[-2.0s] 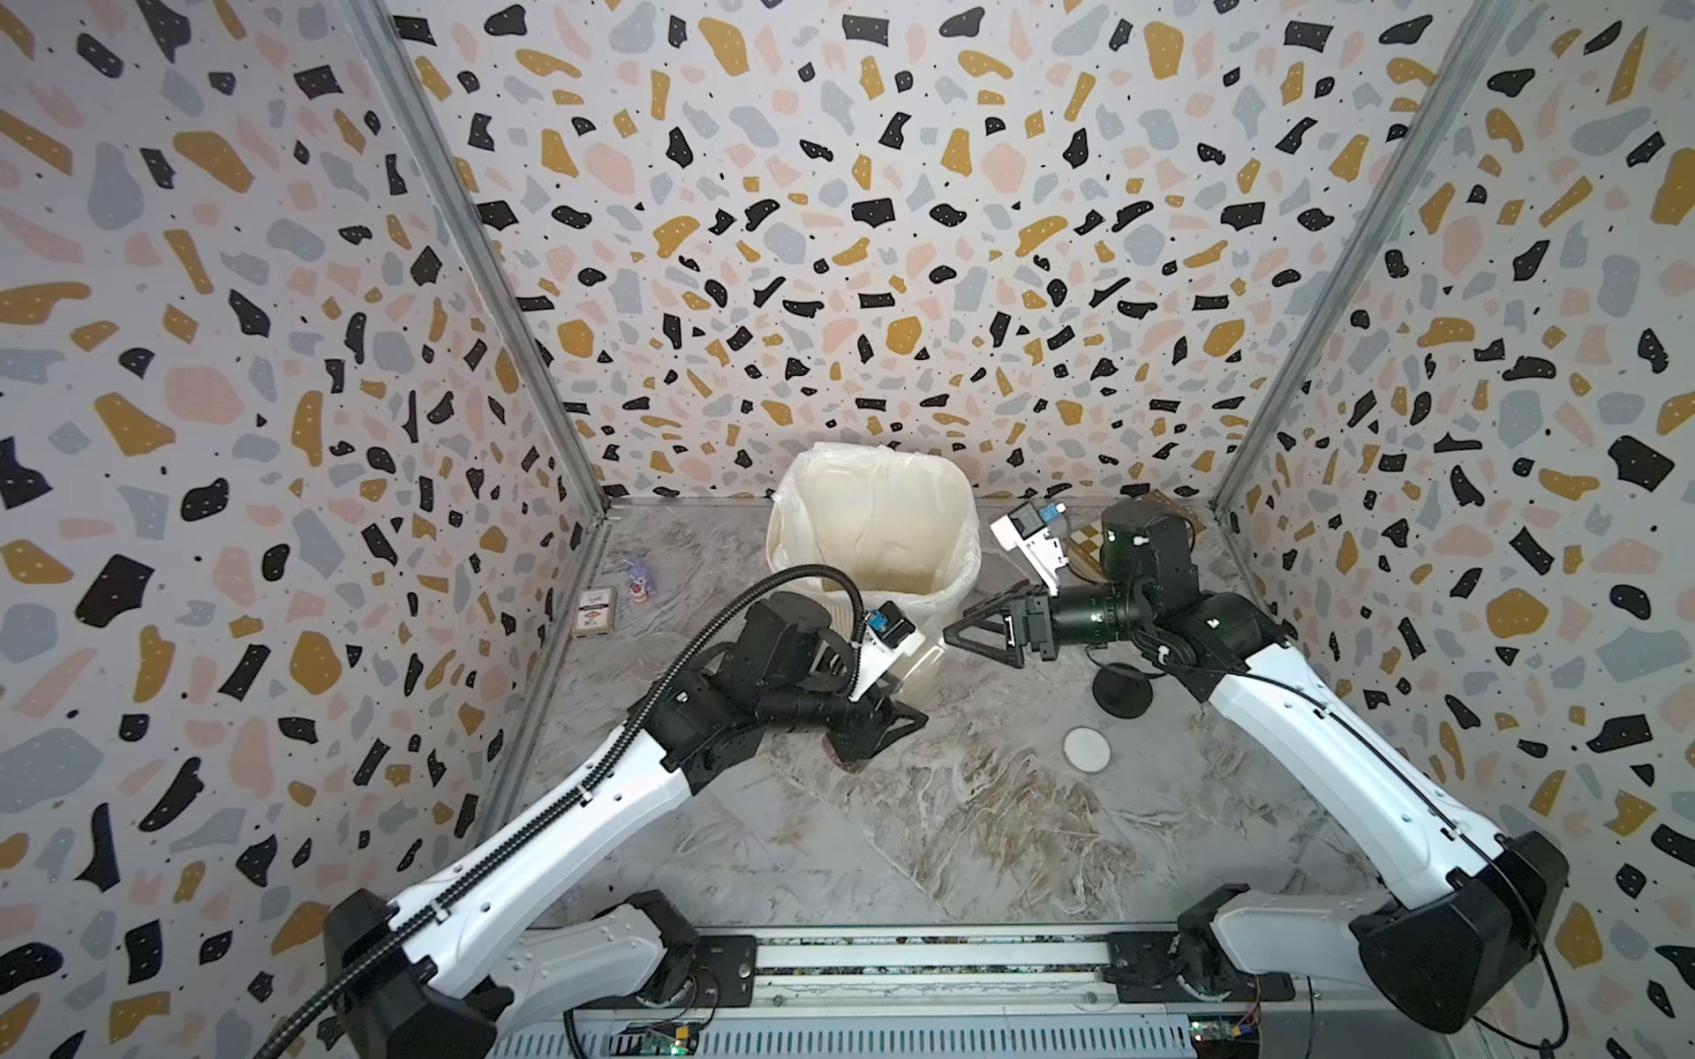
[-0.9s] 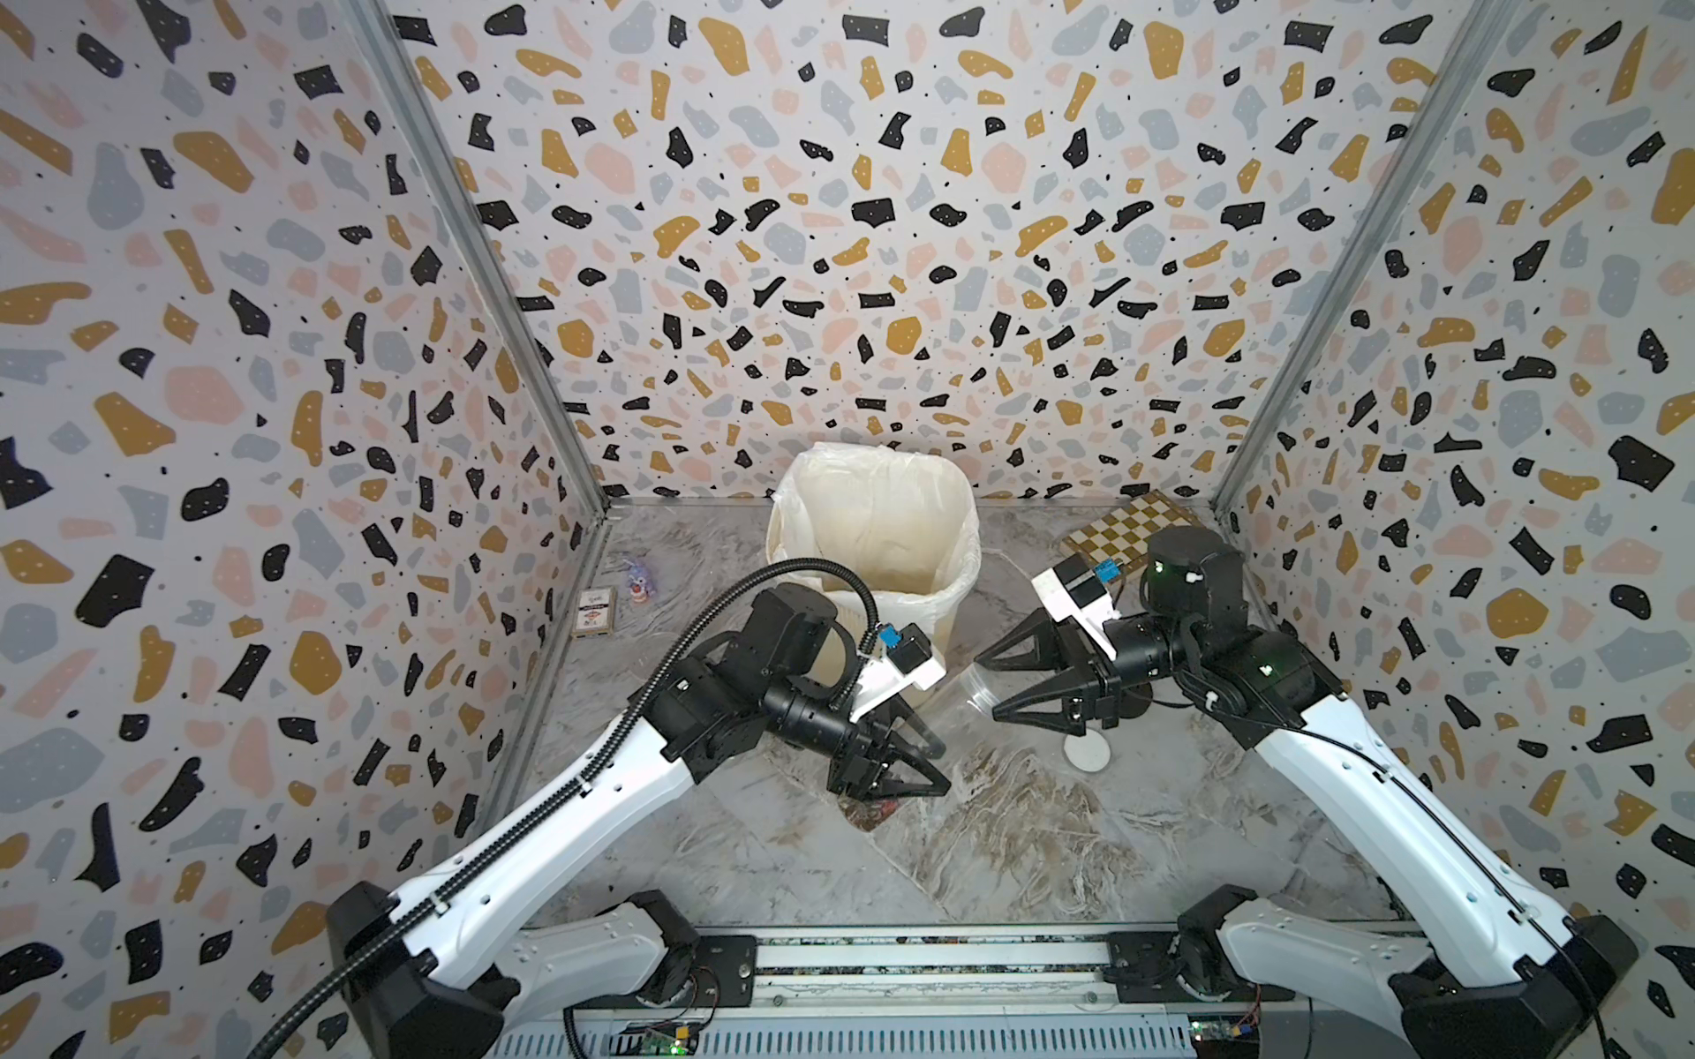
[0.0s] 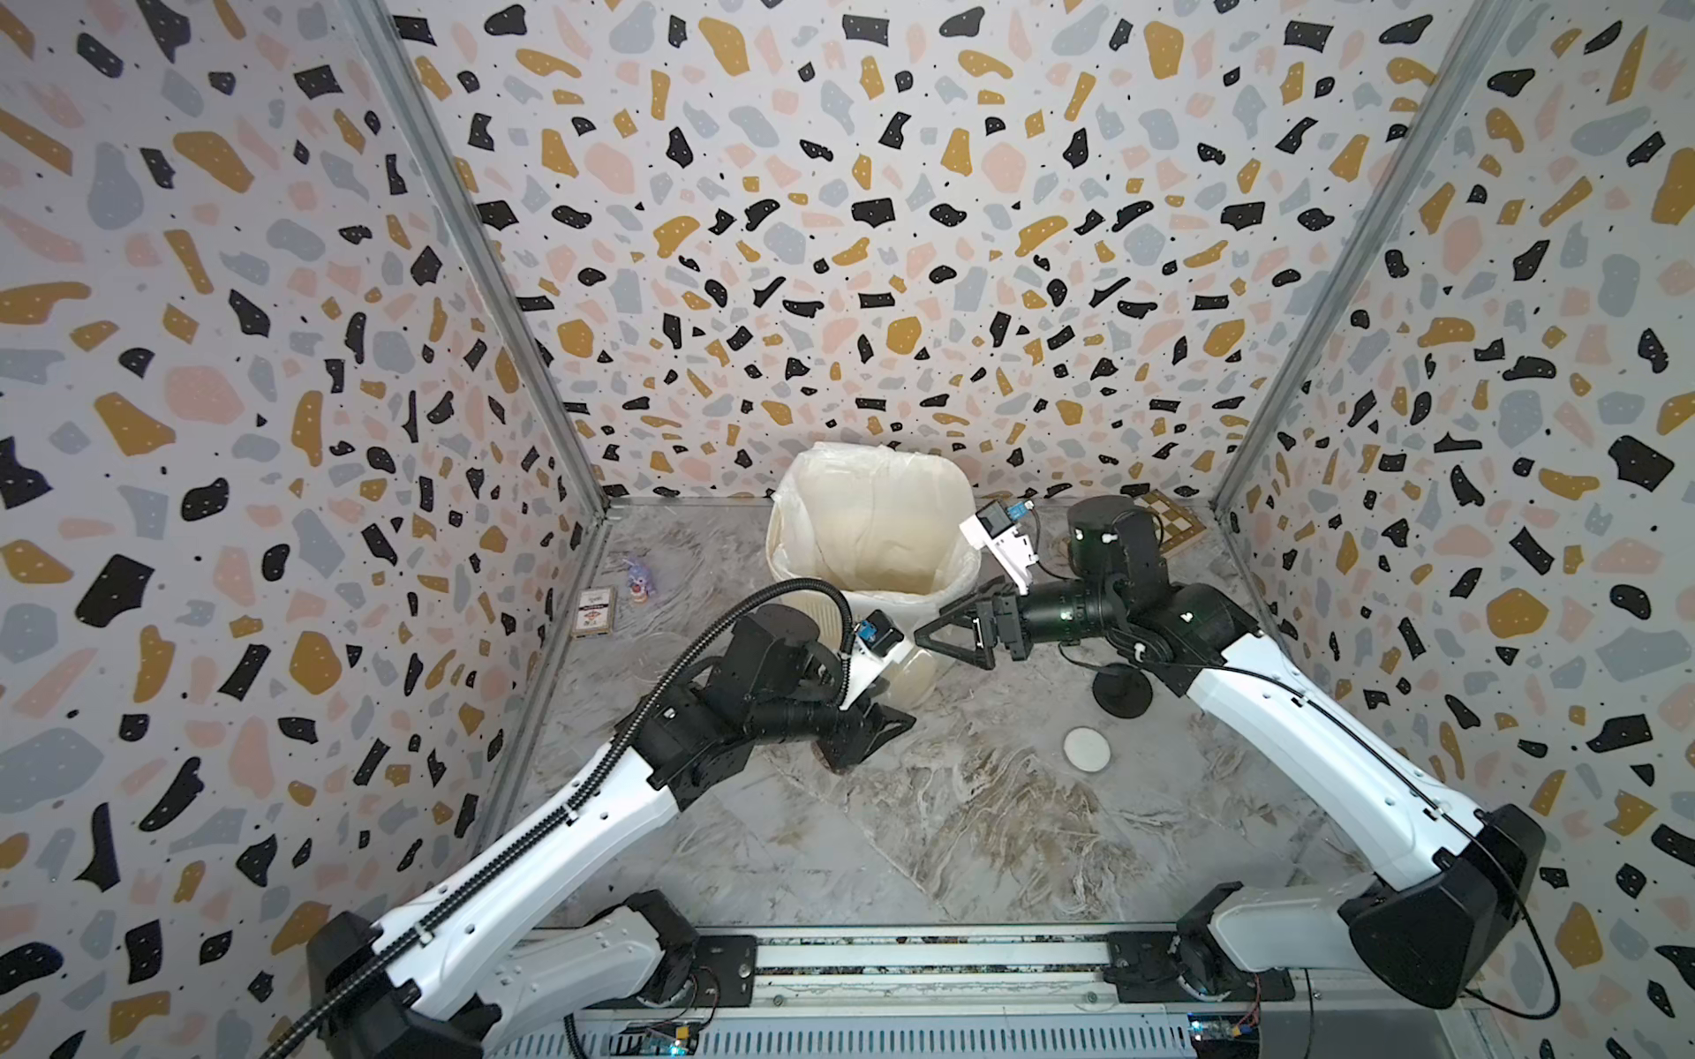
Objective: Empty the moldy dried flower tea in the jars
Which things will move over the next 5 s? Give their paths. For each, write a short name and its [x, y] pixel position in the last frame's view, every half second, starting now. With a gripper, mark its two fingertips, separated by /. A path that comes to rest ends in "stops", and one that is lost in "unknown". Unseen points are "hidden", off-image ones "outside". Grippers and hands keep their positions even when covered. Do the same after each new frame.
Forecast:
clear jar of dried flower tea: [874, 704] [874, 707] [903, 733] [914, 741] [890, 720] [888, 719] [907, 739] [904, 735] [888, 716] [892, 725] [902, 739]
clear jar lid: [919, 641] [922, 643] [953, 672] [967, 680] [940, 662] [937, 658] [960, 680] [958, 677] [935, 657] [940, 667] [954, 681]
left gripper: [916, 720]/[895, 704] [916, 723]/[895, 707] [938, 770]/[924, 733] [943, 781]/[935, 739] [932, 744]/[913, 709] [928, 746]/[910, 709] [939, 779]/[932, 740] [936, 773]/[926, 734] [922, 742]/[901, 710] [925, 759]/[908, 722] [930, 779]/[920, 739]
right gripper: [914, 635]/[935, 622] [919, 635]/[938, 622] [961, 683]/[956, 643] [972, 720]/[951, 646] [947, 667]/[950, 628] [937, 669]/[946, 637] [964, 704]/[953, 657] [962, 682]/[958, 638] [938, 655]/[948, 626] [946, 673]/[950, 639] [963, 701]/[954, 654]

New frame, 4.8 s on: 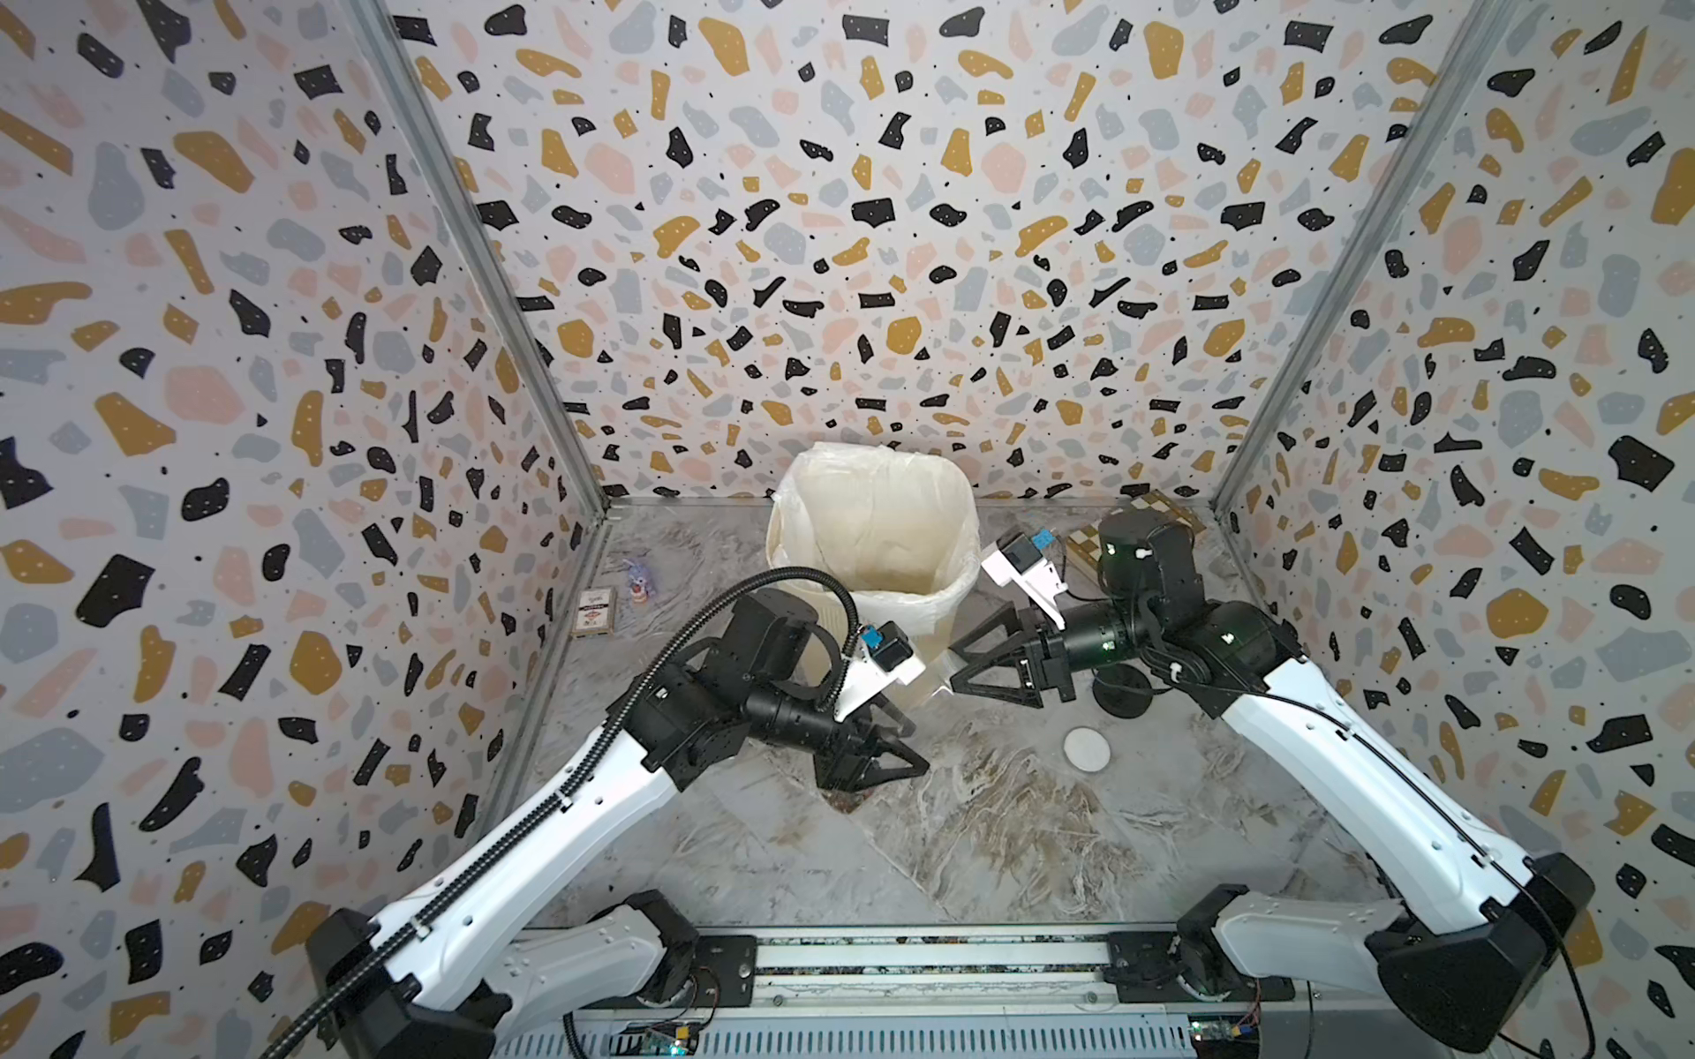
clear jar lid: [943, 672] [967, 690] [953, 672] [930, 646] [930, 646] [949, 671] [968, 691] [984, 652] [1050, 631] [1061, 670] [1058, 688]
left gripper: [927, 768]/[911, 728] [934, 792]/[931, 752] [926, 769]/[916, 734] [914, 733]/[893, 704] [916, 733]/[895, 704] [925, 766]/[913, 730] [932, 796]/[929, 754] [923, 788]/[917, 746] [905, 770]/[892, 730] stops
right gripper: [951, 683]/[951, 646] [977, 721]/[957, 664] [964, 700]/[953, 652] [940, 665]/[945, 633] [932, 657]/[945, 635] [957, 691]/[955, 653] [980, 720]/[965, 668] [991, 672]/[982, 634] [1035, 628]/[1050, 617] [1049, 669]/[1059, 654] [1047, 690]/[1052, 669]

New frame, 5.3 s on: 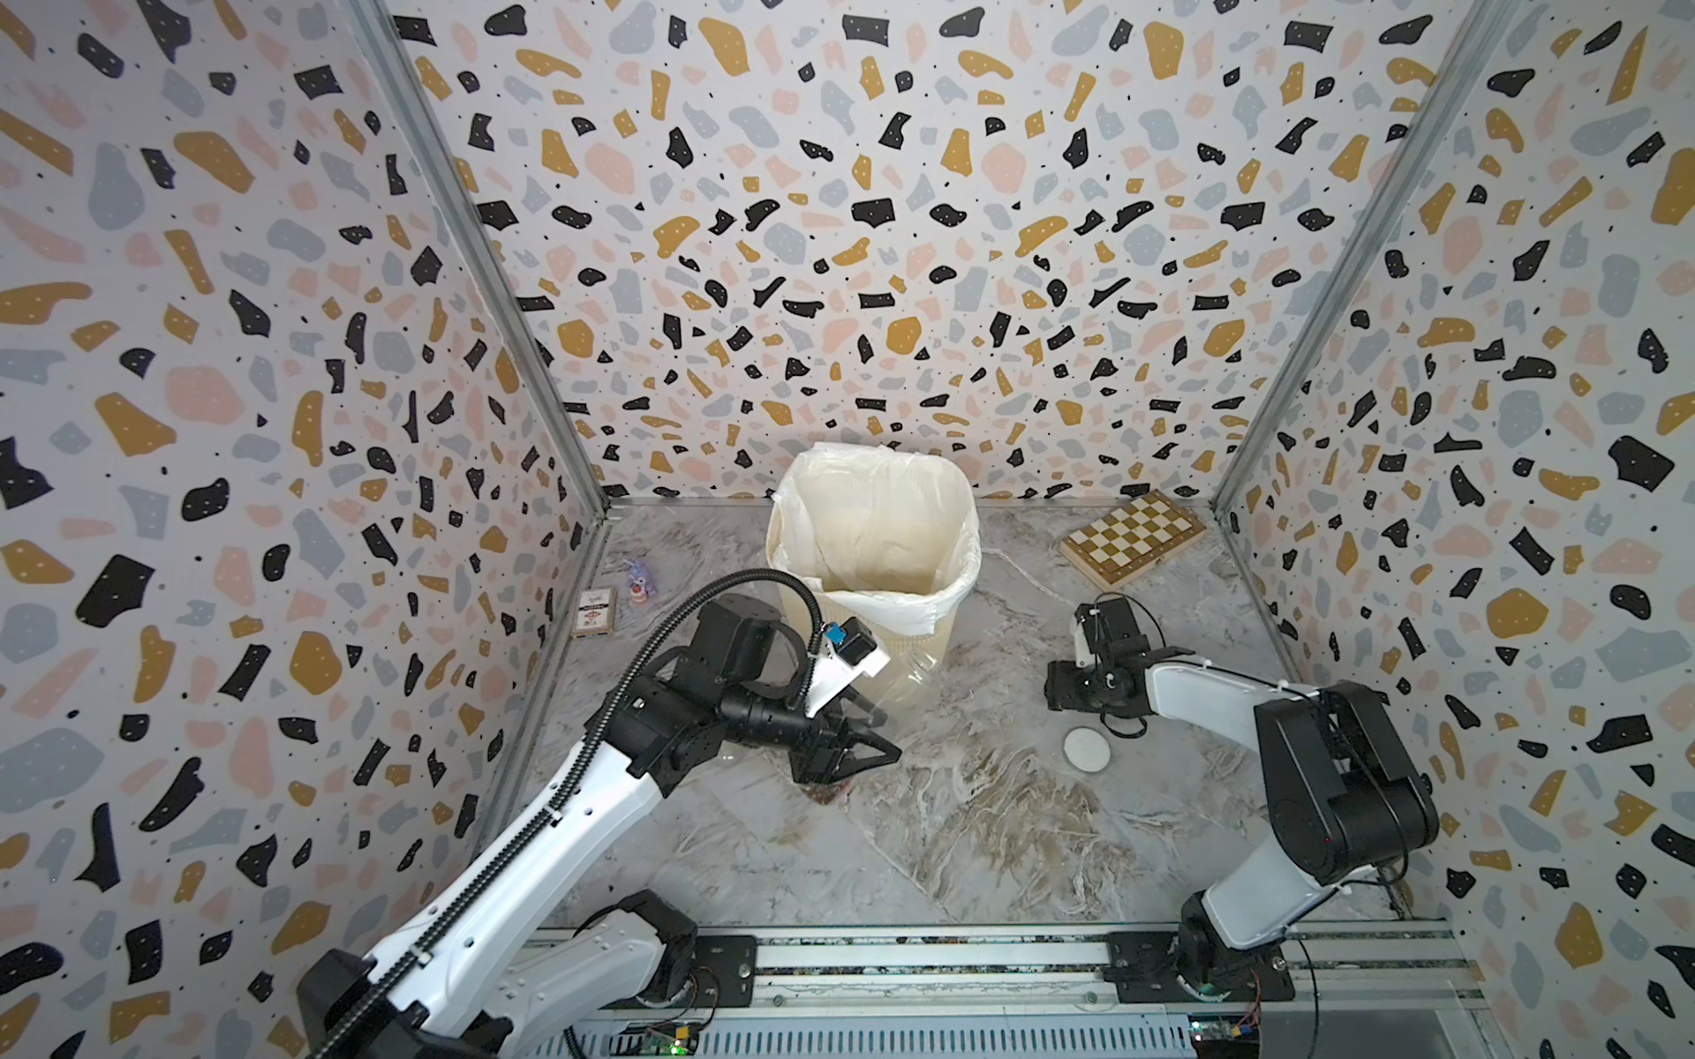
clear jar of dried flower tea: [877, 725] [915, 659] [954, 592] [970, 533] [973, 506] [979, 508] [978, 508] [981, 509] [991, 516] [964, 551] [955, 562]
left gripper: [900, 755]/[885, 715] [944, 683]/[921, 652] [988, 611]/[958, 588] [1010, 543]/[976, 532] [1013, 512]/[981, 508] [1021, 516]/[985, 506] [1020, 515]/[983, 504] [986, 490]/[940, 482] [889, 452]/[863, 444] [914, 484]/[895, 471] [917, 502]/[900, 489]
right gripper: [1043, 694]/[1049, 672] [1045, 666]/[1057, 642] [1046, 638]/[1066, 612] [1016, 625]/[1034, 590] [960, 604]/[987, 567] [952, 595]/[981, 567] [954, 593]/[980, 567] [958, 587]/[977, 566] [983, 581]/[1003, 554] [985, 606]/[996, 572] [978, 614]/[990, 578]

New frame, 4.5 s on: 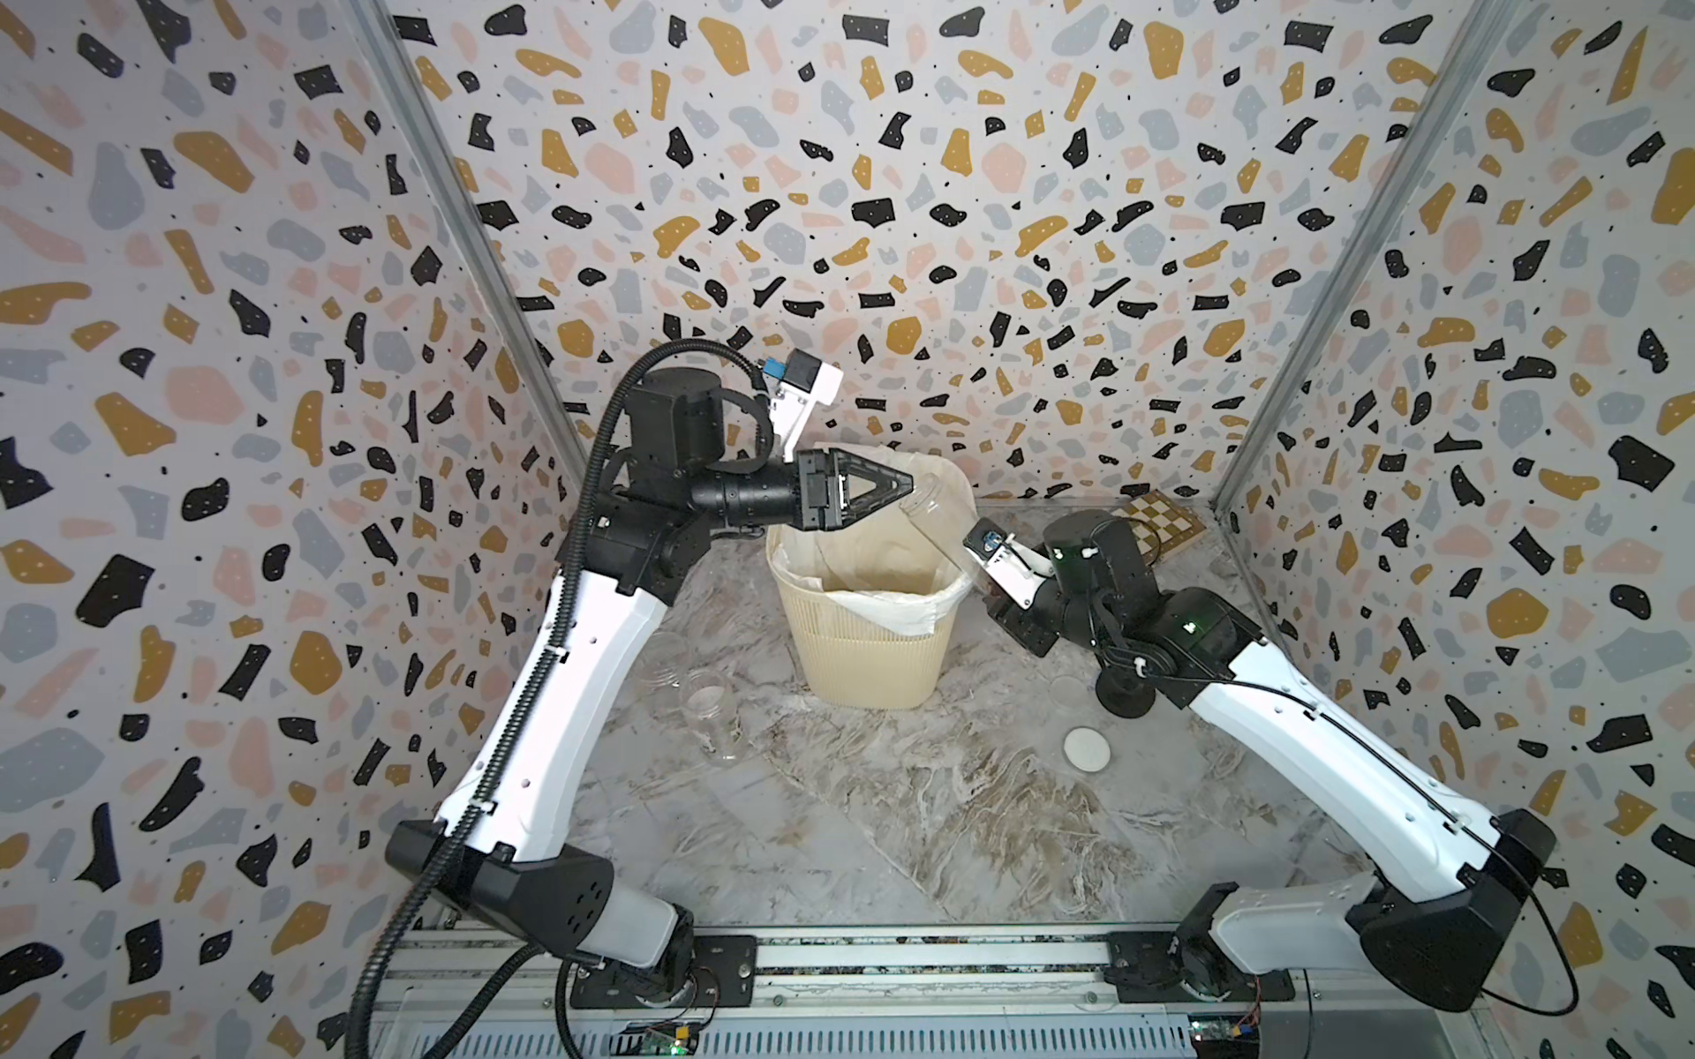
clear jar of dried flower tea: [964, 551] [955, 562] [948, 572] [948, 572] [948, 571] [947, 563] [956, 545] [956, 485] [967, 440] [977, 437] [985, 447]
left gripper: [914, 484]/[895, 471] [917, 502]/[900, 489] [919, 516]/[903, 503] [916, 516]/[903, 503] [916, 515]/[903, 504] [917, 517]/[904, 506] [922, 508]/[906, 495] [924, 455]/[906, 445] [927, 424]/[908, 413] [940, 426]/[919, 418] [951, 439]/[930, 432]
right gripper: [985, 606]/[996, 572] [978, 614]/[990, 578] [972, 620]/[985, 582] [975, 620]/[985, 582] [974, 619]/[985, 581] [975, 612]/[991, 571] [1001, 590]/[1020, 553] [1035, 530]/[1080, 514] [1038, 500]/[1065, 490] [1046, 508]/[1062, 455] [1022, 498]/[1051, 445]

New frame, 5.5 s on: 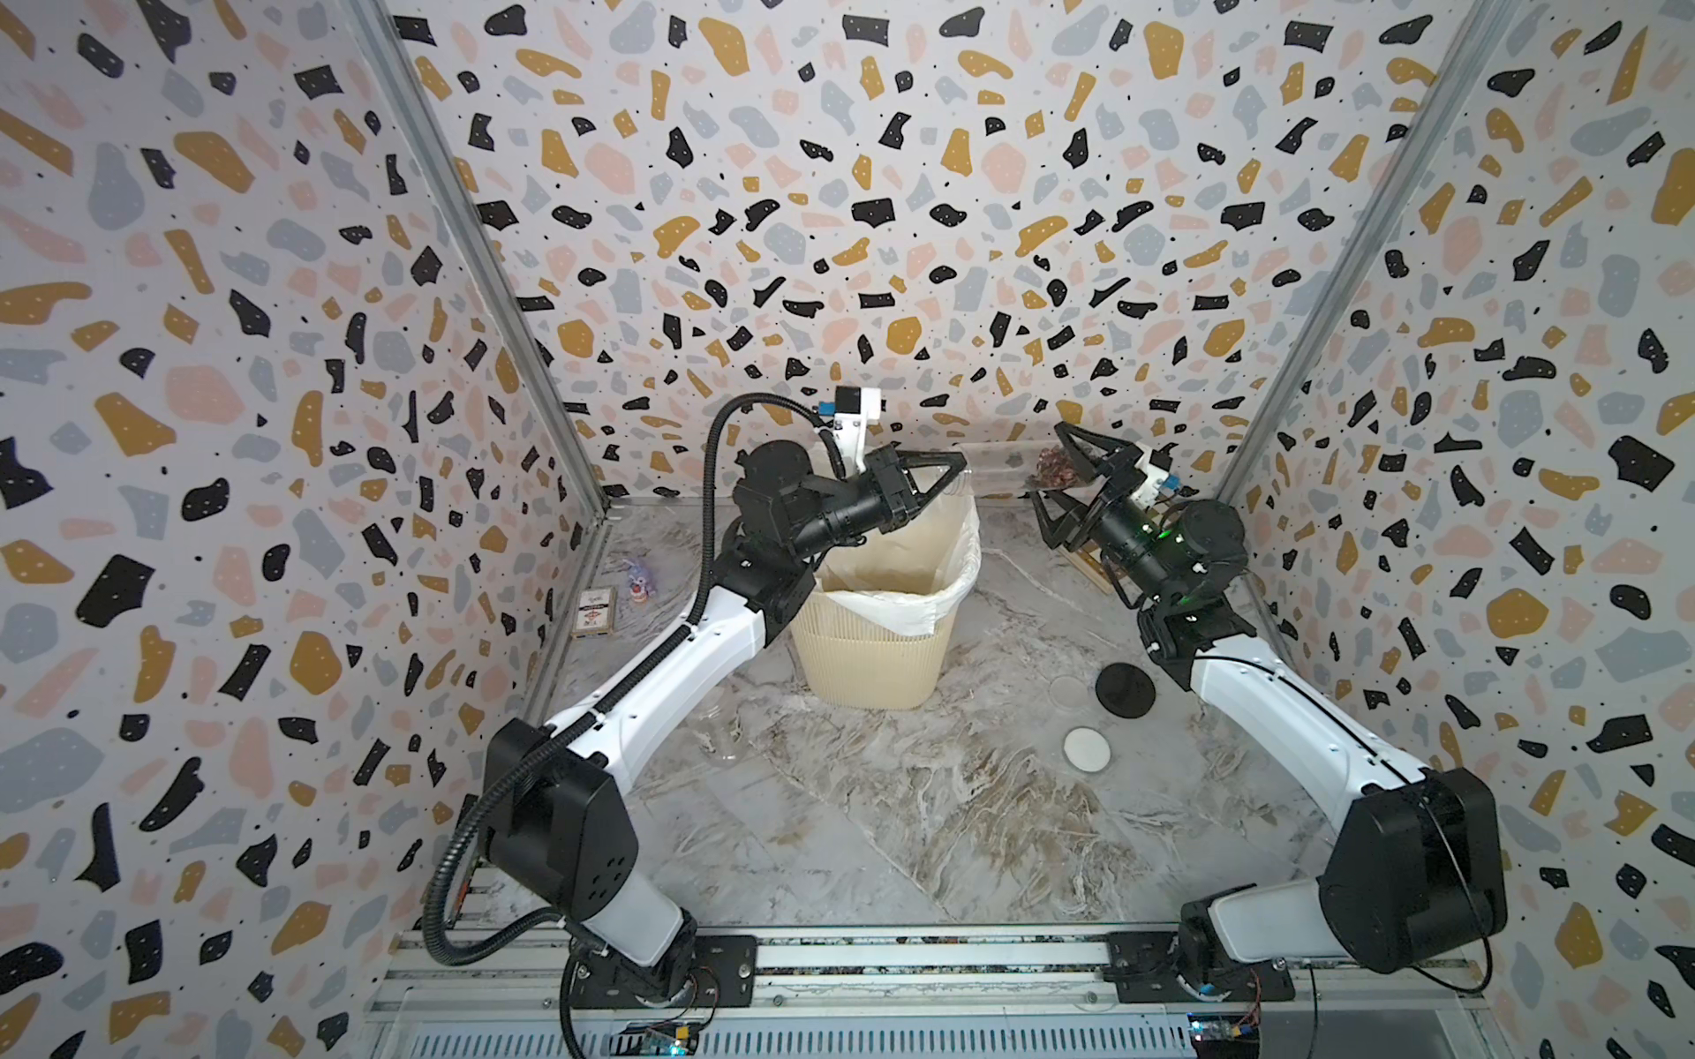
clear jar of dried flower tea: [993, 471] [993, 471] [999, 462] [989, 469] [964, 469] [905, 487] [884, 505] [882, 510] [931, 477] [980, 461] [996, 449]
left gripper: [964, 463]/[945, 453] [964, 463]/[945, 453] [945, 468]/[945, 452] [866, 465]/[852, 452] [820, 492]/[809, 481] [799, 504]/[788, 494] [797, 506]/[785, 498] [797, 508]/[786, 500] [797, 508]/[787, 500] [818, 492]/[805, 482] [886, 496]/[889, 474]
right gripper: [1033, 492]/[1057, 424] [1038, 484]/[1051, 437] [1034, 470]/[1041, 429] [1012, 466]/[1003, 431] [972, 462]/[957, 427] [908, 479]/[887, 438] [879, 500]/[855, 455] [872, 507]/[846, 462] [928, 474]/[904, 431] [991, 455]/[964, 416] [1024, 439]/[1000, 406]

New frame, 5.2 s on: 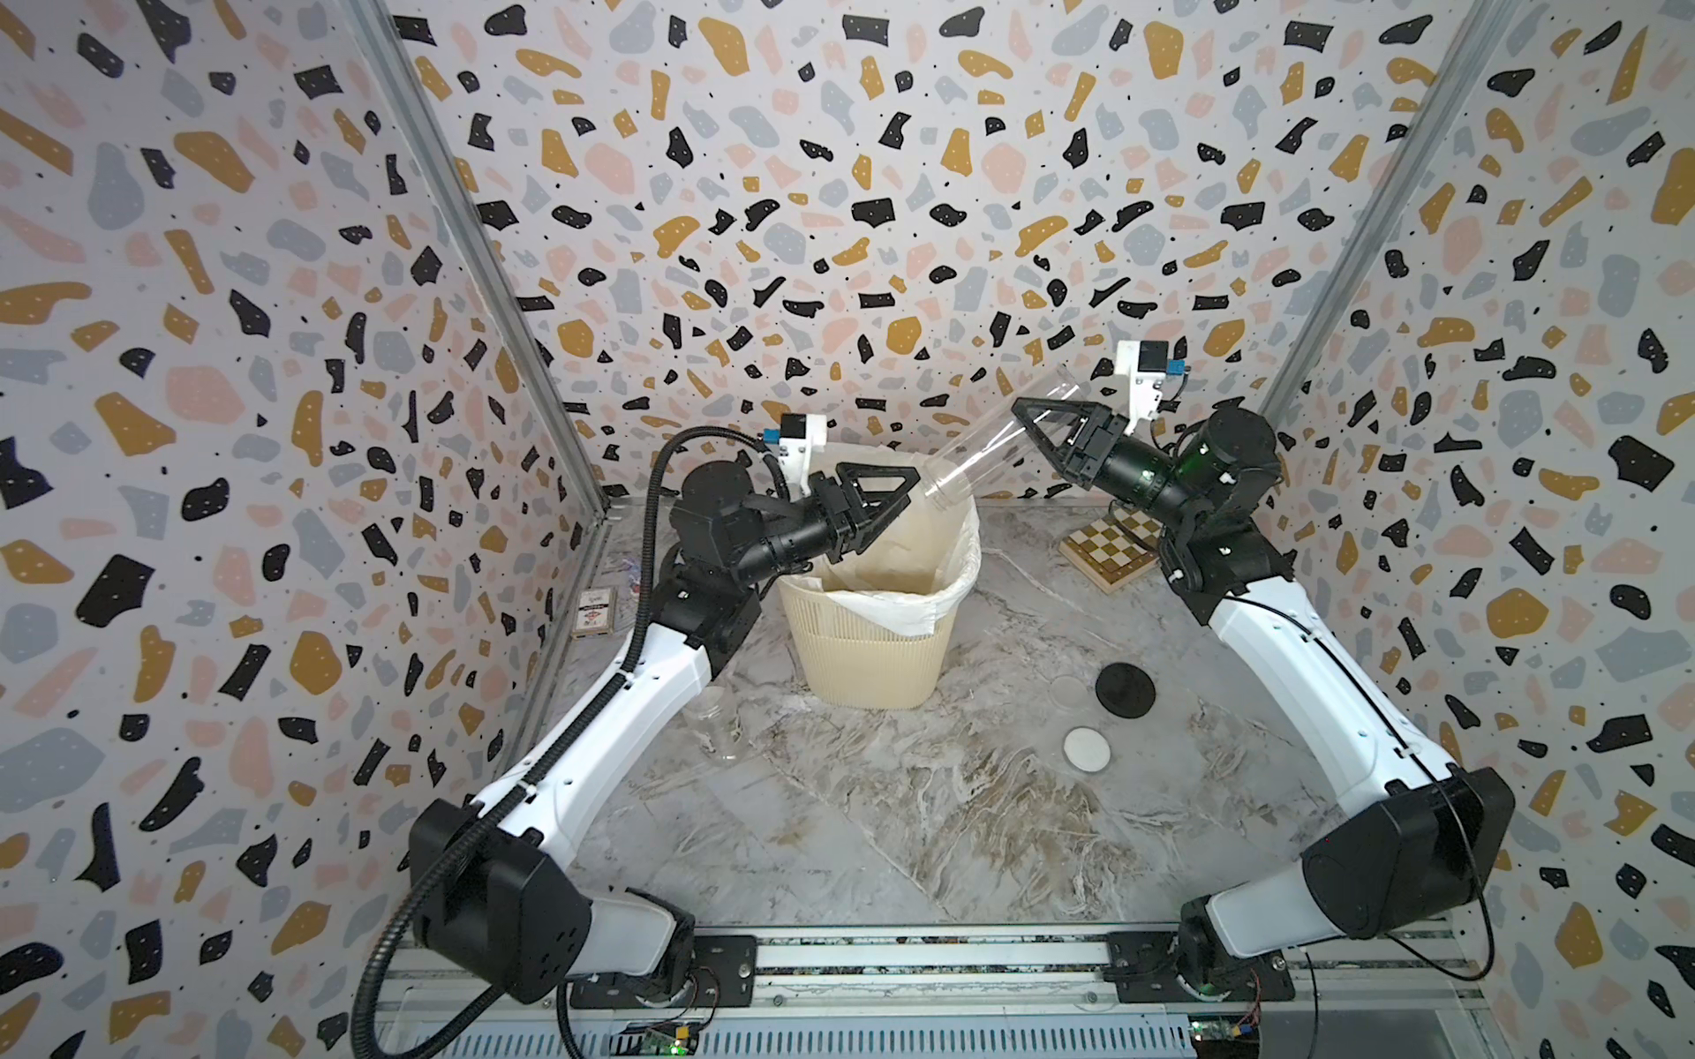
clear jar of dried flower tea: [1001, 445] [1004, 445] [1005, 441] [1008, 433] [1008, 431] [1006, 435] [1004, 437] [991, 435] [919, 405] [790, 432] [645, 484]
left gripper: [908, 498]/[916, 471] [927, 484]/[930, 461] [934, 479]/[935, 459] [935, 467]/[929, 451] [935, 461]/[927, 445] [935, 463]/[927, 447] [935, 468]/[927, 453] [935, 467]/[927, 454] [869, 432]/[857, 420] [774, 447]/[758, 436] [677, 487]/[658, 474]
right gripper: [1035, 434]/[1012, 402] [1038, 432]/[1017, 400] [1040, 429]/[1021, 397] [1041, 423]/[1026, 392] [1041, 423]/[1026, 392] [1040, 427]/[1025, 395] [1033, 432]/[1025, 400] [1047, 446]/[1048, 411] [1124, 451]/[1122, 420] [1141, 463]/[1134, 434] [1136, 481]/[1124, 452]

